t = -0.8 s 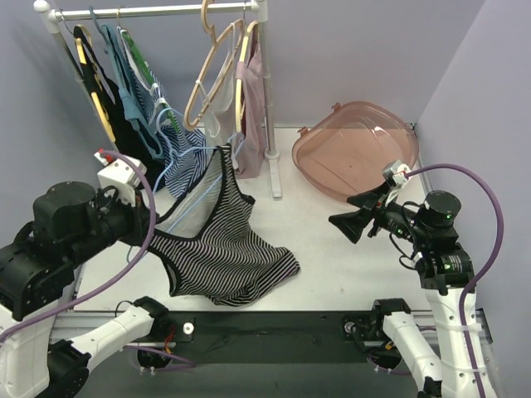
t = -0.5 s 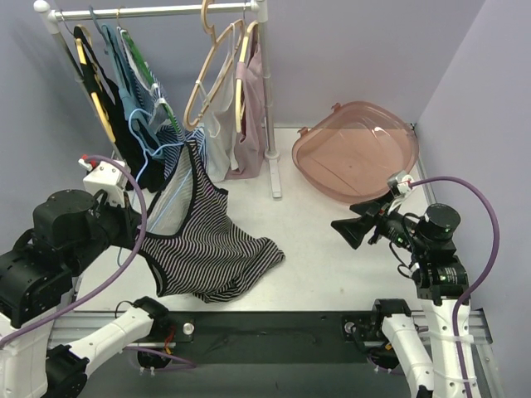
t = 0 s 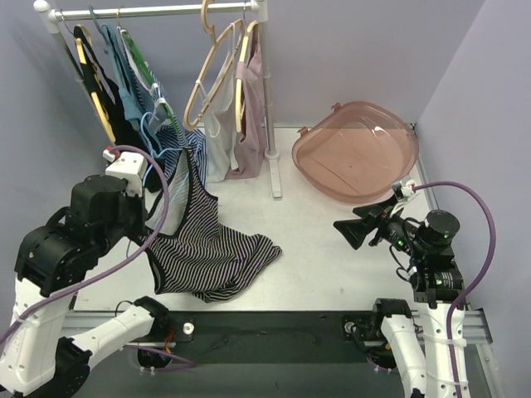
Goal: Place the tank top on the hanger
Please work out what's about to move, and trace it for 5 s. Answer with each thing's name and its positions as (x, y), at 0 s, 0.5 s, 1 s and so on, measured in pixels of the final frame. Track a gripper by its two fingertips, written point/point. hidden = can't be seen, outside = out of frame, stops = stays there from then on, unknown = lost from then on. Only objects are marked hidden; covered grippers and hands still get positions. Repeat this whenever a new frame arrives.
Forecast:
black and white striped tank top: (199, 243) (206, 226) (206, 201) (207, 180) (207, 162) (210, 161) (212, 160) (211, 158) (214, 160) stops
light blue wire hanger: (160, 176) (169, 153) (173, 130) (174, 107) (173, 81) (180, 80) (186, 76) (177, 69) (185, 67) (194, 67) (191, 68)
robot's left gripper: (146, 211)/(146, 211) (156, 182)/(156, 182) (163, 161)/(163, 161) (166, 137)/(166, 137) (167, 112)/(167, 112) (177, 113)/(177, 113) (185, 107)/(185, 107) (176, 100)/(176, 100) (185, 87)/(185, 87) (195, 96)/(195, 96) (184, 106)/(203, 103)
robot's right gripper: (335, 222)/(354, 209) (337, 224)/(356, 213) (338, 226)/(357, 215) (339, 226)/(358, 216) (340, 226)/(360, 217) (341, 227)/(361, 218) (341, 228)/(361, 219) (342, 227)/(362, 219) (342, 229)/(363, 220) stops

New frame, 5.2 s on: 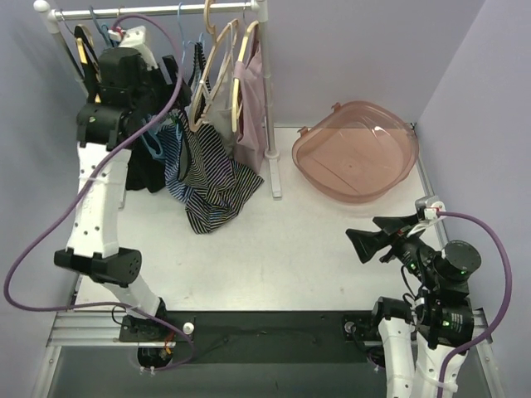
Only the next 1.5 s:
robot's left gripper: (163, 98)/(190, 92) (135, 122)/(167, 117) (116, 180)/(150, 186) (109, 206)/(144, 211)
robot's right gripper: (349, 229)/(375, 217) (396, 200)/(438, 206) (441, 201)/(491, 221) (451, 204)/(504, 226)

